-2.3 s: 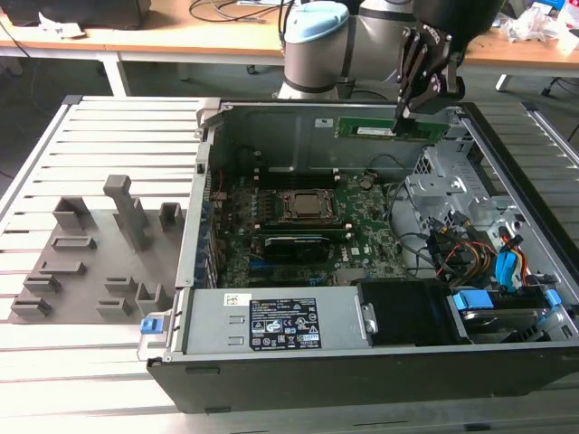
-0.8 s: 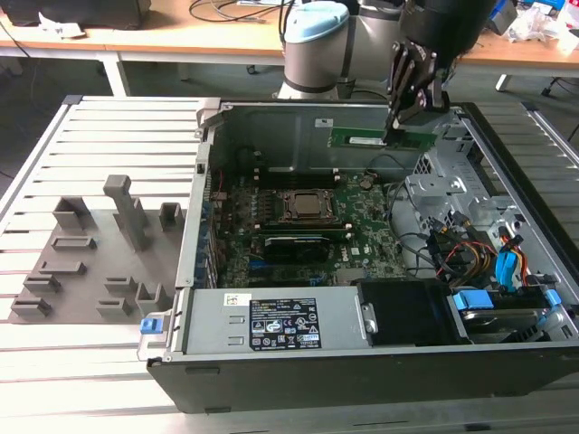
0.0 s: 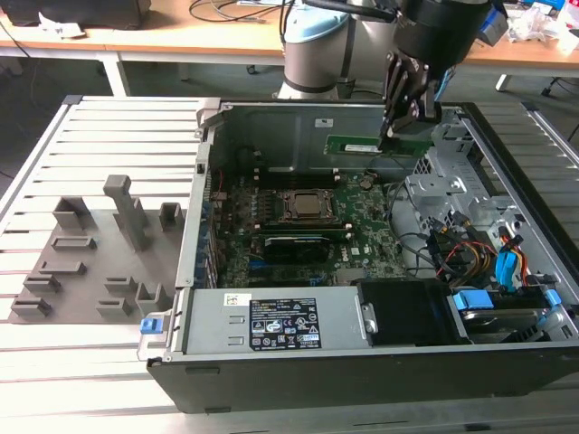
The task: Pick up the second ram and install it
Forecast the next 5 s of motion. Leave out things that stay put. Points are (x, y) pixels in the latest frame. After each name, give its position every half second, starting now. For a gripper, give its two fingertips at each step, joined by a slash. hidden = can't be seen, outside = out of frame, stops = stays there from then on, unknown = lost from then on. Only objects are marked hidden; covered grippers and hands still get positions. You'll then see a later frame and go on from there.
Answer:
green RAM stick: (378, 147) (377, 149) (377, 151) (375, 151) (373, 151) (371, 152) (370, 153) (369, 156) (367, 160) (366, 164) (365, 167)
black robot gripper: (386, 149)/(385, 144) (385, 151)/(385, 146) (385, 153)/(384, 148) (383, 154)/(382, 149) (381, 154)/(380, 149) (379, 154)/(378, 149) (377, 155)/(377, 150) (376, 158)/(375, 153) (375, 163)/(374, 157) (373, 167)/(373, 161) (372, 170)/(372, 165)

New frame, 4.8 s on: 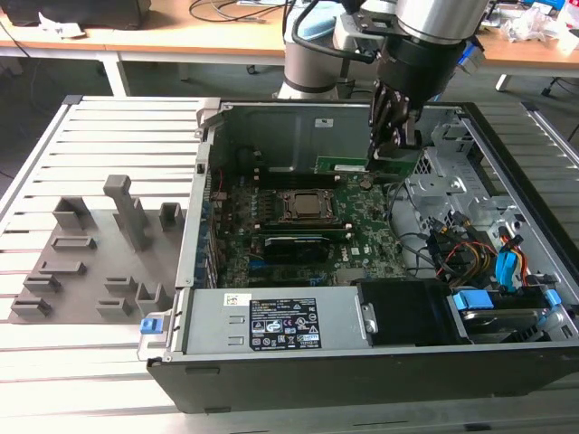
green RAM stick: (365, 166) (365, 169) (364, 171) (363, 174) (362, 178) (361, 182) (360, 184) (360, 187) (359, 189) (358, 192) (356, 196)
black robot gripper: (373, 169)/(372, 164) (372, 172)/(371, 166) (371, 174)/(370, 169) (371, 177)/(370, 172) (369, 181)/(368, 175) (368, 184)/(367, 179) (367, 187)/(366, 182) (366, 190)/(365, 185) (365, 193)/(365, 187) (364, 196)/(363, 190) (361, 198)/(361, 193)

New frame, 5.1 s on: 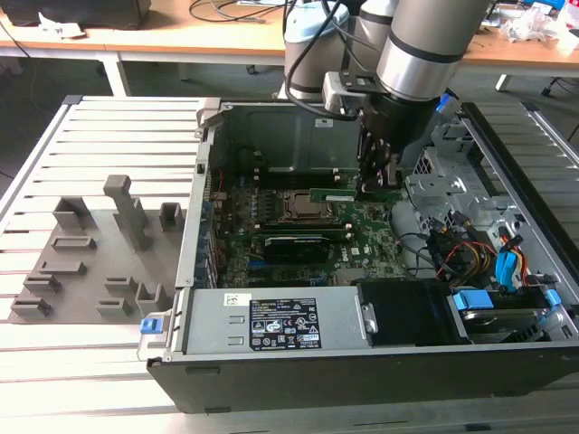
green RAM stick: (356, 196) (350, 198) (347, 199) (343, 202) (340, 204) (335, 206) (331, 209) (326, 211) (321, 213) (311, 215) (307, 217)
black robot gripper: (361, 199)/(360, 193) (355, 200)/(354, 195) (352, 202)/(351, 196) (349, 204)/(348, 199) (346, 207)/(345, 201) (342, 209)/(341, 203) (337, 210)/(337, 205) (333, 212)/(333, 208) (328, 214)/(328, 210) (319, 216)/(319, 212) (315, 218)/(315, 213)

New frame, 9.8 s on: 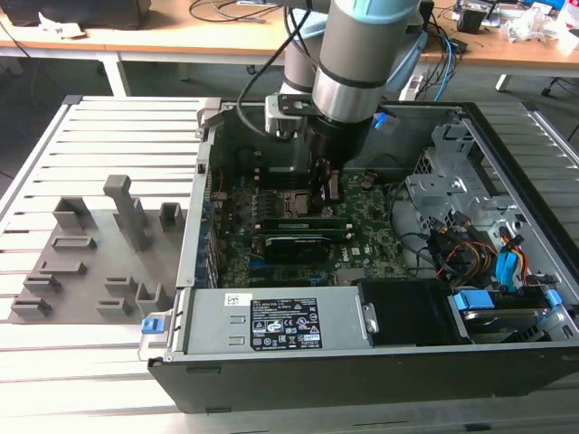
black robot gripper: (315, 214)/(315, 203) (316, 203)/(316, 194) (317, 199)/(317, 192) (318, 199)/(318, 194) (336, 201)/(336, 197) (342, 209)/(342, 205) (343, 214)/(343, 210) (341, 213)/(341, 209) (310, 215)/(310, 212) (279, 219)/(279, 215) (279, 219)/(279, 215)

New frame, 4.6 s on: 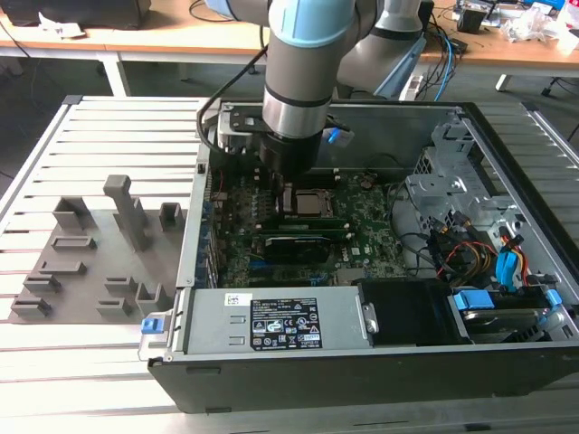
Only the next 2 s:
black robot gripper: (279, 220)/(279, 216) (279, 219)/(279, 215) (289, 217)/(289, 213) (297, 207)/(297, 204) (302, 202)/(302, 198)

